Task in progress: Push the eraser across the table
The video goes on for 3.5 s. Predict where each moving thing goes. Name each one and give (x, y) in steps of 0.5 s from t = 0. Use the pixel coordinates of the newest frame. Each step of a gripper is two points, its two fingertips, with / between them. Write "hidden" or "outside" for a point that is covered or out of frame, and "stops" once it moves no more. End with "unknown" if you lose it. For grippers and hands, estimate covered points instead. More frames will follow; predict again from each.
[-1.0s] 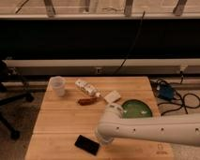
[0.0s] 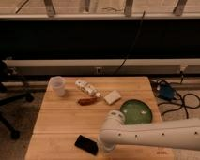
black rectangular eraser: (87, 145) (87, 145) (84, 145) (82, 144) (72, 142) (67, 140) (63, 140) (57, 139)
robot's right gripper: (102, 152)/(101, 151) (100, 153)/(99, 152) (96, 153)/(94, 152) (94, 151)/(93, 150) (84, 147)/(83, 146) (79, 146)/(78, 145) (75, 145)/(74, 144) (69, 144)/(68, 144)

